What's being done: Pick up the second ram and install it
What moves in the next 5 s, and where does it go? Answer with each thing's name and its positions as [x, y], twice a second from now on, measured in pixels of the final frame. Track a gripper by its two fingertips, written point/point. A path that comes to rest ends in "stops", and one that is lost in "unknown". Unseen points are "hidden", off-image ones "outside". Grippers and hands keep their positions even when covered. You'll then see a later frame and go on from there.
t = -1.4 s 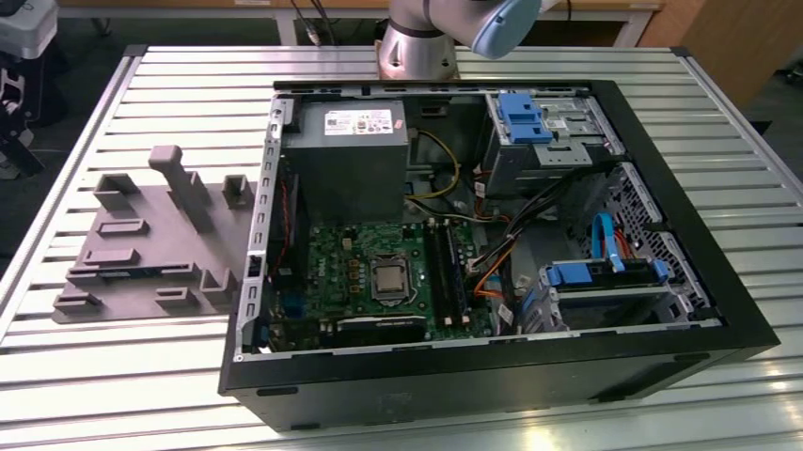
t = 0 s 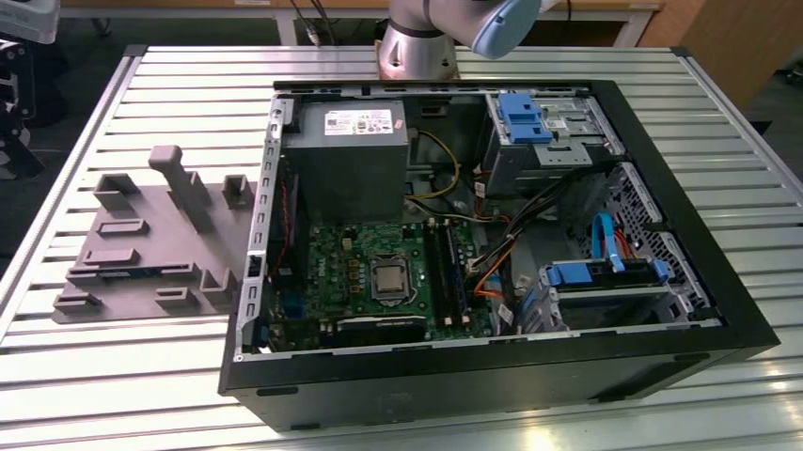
gripper: [38, 181]/[38, 181] [38, 182]/[38, 182] [39, 183]/[38, 183] [39, 184]/[38, 184] [39, 184]/[38, 185] [39, 184]/[38, 185] [39, 184]/[38, 185] [43, 176]/[34, 194] [45, 171]/[31, 198] [48, 173]/[33, 200] [54, 179]/[38, 205]

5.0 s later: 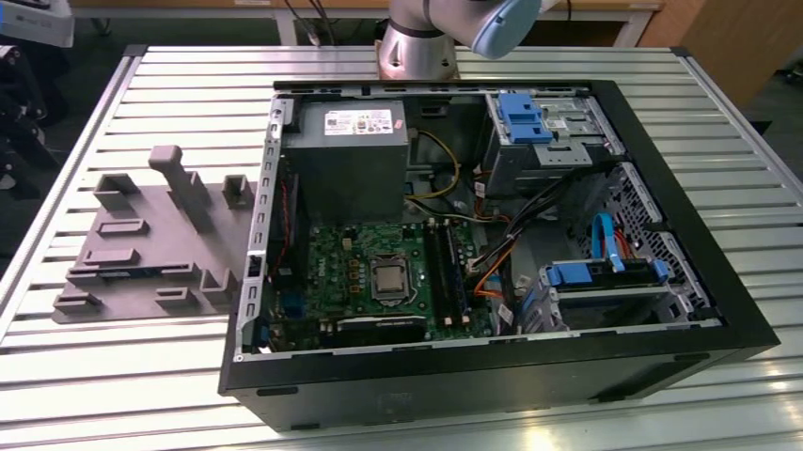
gripper: [54, 179]/[38, 205] [60, 185]/[45, 211] [65, 191]/[51, 217] [69, 195]/[55, 221] [73, 199]/[59, 225] [77, 204]/[64, 229] [81, 207]/[67, 233] [81, 208]/[68, 233] [83, 213]/[70, 239] [87, 218]/[75, 244] [91, 223]/[79, 248]

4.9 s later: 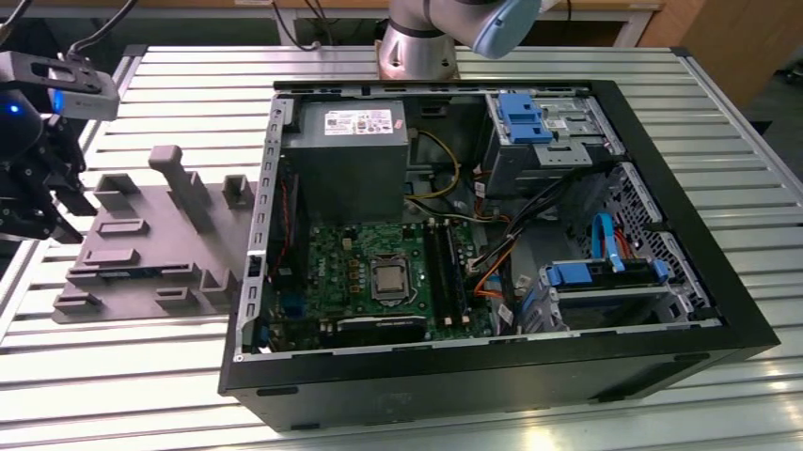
gripper: [90, 222]/[78, 248] [95, 227]/[83, 252] [98, 230]/[87, 255] [98, 231]/[87, 256] [99, 232]/[88, 257] [103, 236]/[92, 260] [107, 239]/[97, 264] [110, 242]/[100, 266] [114, 246]/[104, 270] [117, 249]/[108, 273] [119, 251]/[109, 275]

